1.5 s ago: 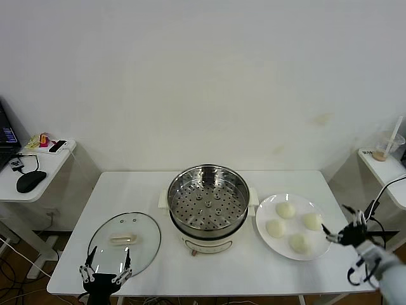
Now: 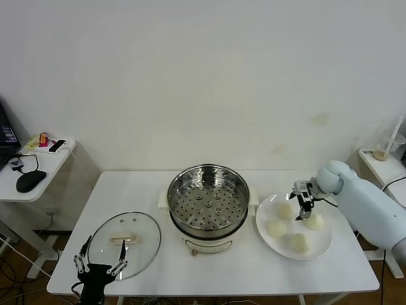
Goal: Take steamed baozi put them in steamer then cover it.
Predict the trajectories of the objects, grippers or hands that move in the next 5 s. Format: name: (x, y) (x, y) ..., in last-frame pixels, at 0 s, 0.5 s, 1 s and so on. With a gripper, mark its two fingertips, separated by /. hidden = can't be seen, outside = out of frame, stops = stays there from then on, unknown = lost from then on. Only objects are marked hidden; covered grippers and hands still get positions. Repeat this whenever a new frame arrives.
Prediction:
white baozi: (286, 210) (286, 210) (286, 210) (288, 200) (280, 173) (241, 161) (215, 176) (206, 181) stops
robot's left gripper: (90, 237)/(123, 241) (90, 237)/(122, 241) (89, 237)/(122, 241) (95, 235)/(127, 239) (97, 235)/(128, 239) (94, 238)/(125, 242) (87, 238)/(118, 242) (81, 238)/(113, 241) (80, 237)/(112, 239) (86, 235)/(117, 237) (87, 232)/(119, 234)
robot's right gripper: (289, 199)/(294, 219) (285, 202)/(289, 220) (286, 203)/(289, 217) (290, 186)/(293, 201) (266, 154)/(270, 169) (223, 162)/(232, 177) (203, 176)/(215, 186) (198, 178)/(212, 185) (197, 173)/(216, 184) (224, 159)/(238, 178) (283, 176)/(290, 200)

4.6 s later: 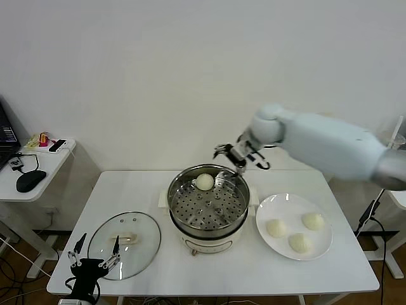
white baozi: (276, 228) (276, 228) (276, 228) (276, 228) (279, 223) (283, 214) (277, 193) (256, 156) (205, 174) (191, 196) (188, 201)
robot's left gripper: (86, 234)/(117, 236) (87, 231)/(118, 233) (80, 231)/(112, 233) (77, 231)/(108, 233) (74, 232)/(106, 233) (74, 231)/(106, 232) (76, 226)/(108, 228) (75, 222)/(107, 225) (71, 219)/(103, 221) stops
robot's right gripper: (236, 159)/(249, 180) (288, 184)/(295, 208) (290, 211)/(296, 234) (278, 215)/(283, 237) (273, 218)/(277, 235) (280, 211)/(283, 226) (284, 174)/(286, 191) (236, 149)/(238, 166) (198, 178)/(200, 194) (190, 192)/(192, 208) (193, 184)/(196, 206)

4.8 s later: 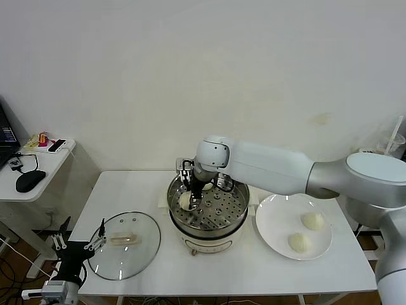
white baozi: (299, 243) (299, 243) (299, 243) (299, 243) (299, 243) (299, 243) (299, 243) (298, 241) (302, 222) (285, 182) (238, 173)
robot's right gripper: (190, 191)/(191, 210) (207, 170)/(213, 192) (260, 173)/(268, 197) (299, 203)/(306, 227) (308, 225)/(315, 249) (303, 230)/(309, 253) (297, 231)/(302, 254) (297, 233)/(301, 250) (300, 210)/(304, 227) (274, 162)/(278, 180) (221, 173)/(230, 190)

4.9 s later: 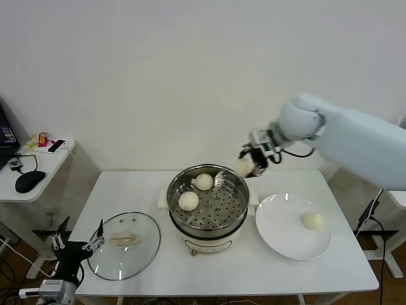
white baozi: (245, 167) (212, 199) (211, 206) (210, 213) (210, 217) stops
white baozi: (313, 221) (313, 221) (313, 221) (313, 221) (313, 221) (313, 221) (313, 221) (313, 221) (313, 220) (313, 218) (309, 196)
robot's left gripper: (68, 218)/(101, 220) (63, 217)/(97, 218) (62, 218)/(95, 219) (61, 217)/(95, 218) (65, 213)/(98, 215) (74, 211)/(106, 214) (76, 214)/(107, 217) (72, 216)/(104, 220) (72, 217)/(104, 220) (71, 217)/(103, 220) (74, 213)/(106, 217)
robot's right gripper: (230, 166)/(238, 184) (203, 198)/(216, 213) (201, 215)/(217, 226) (202, 200)/(223, 215) (225, 168)/(239, 189) (287, 173)/(294, 196) (320, 200)/(325, 223) (318, 206)/(321, 228) (312, 212)/(315, 232) (313, 211)/(315, 227) (310, 185)/(311, 202)

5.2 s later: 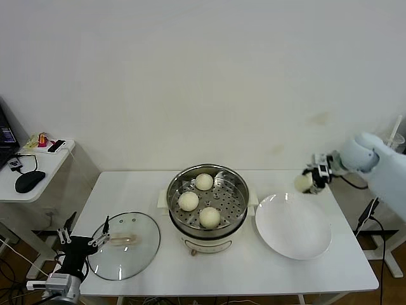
white baozi: (304, 183) (258, 171) (224, 184) (220, 194) stops
robot's left gripper: (76, 213)/(107, 217) (76, 212)/(108, 215) (75, 213)/(106, 216) (75, 213)/(106, 216) (75, 212)/(106, 215) (78, 215)/(109, 218) (78, 218)/(108, 225) (82, 225)/(98, 240) (106, 228)/(113, 244) (119, 226)/(123, 242) (118, 219)/(122, 235)
robot's right gripper: (296, 171)/(297, 188) (245, 163)/(246, 182) (223, 179)/(223, 197) (222, 186)/(222, 204) (225, 173)/(224, 195) (231, 146)/(219, 168) (284, 151)/(259, 163) (342, 194)/(313, 194) (365, 219)/(334, 216) (370, 232)/(338, 227) (369, 238)/(337, 233)

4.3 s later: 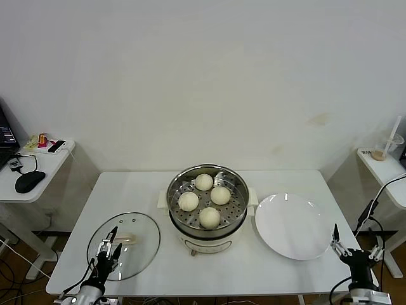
glass lid with cream handle: (124, 246) (124, 246) (124, 246) (124, 246) (118, 240) (107, 226) (111, 209) (141, 198) (164, 197) (188, 196) (207, 195)
robot's left gripper: (116, 227)/(121, 243) (117, 222)/(121, 238) (117, 215)/(121, 231) (118, 218)/(121, 227) (119, 219)/(119, 220) (99, 203)/(100, 204) (99, 181)/(100, 183) (138, 169)/(139, 171) (177, 163)/(177, 165) (198, 164)/(198, 166) (206, 168)/(206, 170)
robot's right gripper: (369, 229)/(337, 224) (370, 237)/(338, 231) (368, 240)/(336, 235) (368, 241)/(336, 236) (365, 240)/(334, 235) (360, 240)/(329, 236) (352, 242)/(321, 240) (337, 243)/(308, 243) (324, 243)/(296, 243) (317, 243)/(290, 244) (314, 243)/(287, 245)

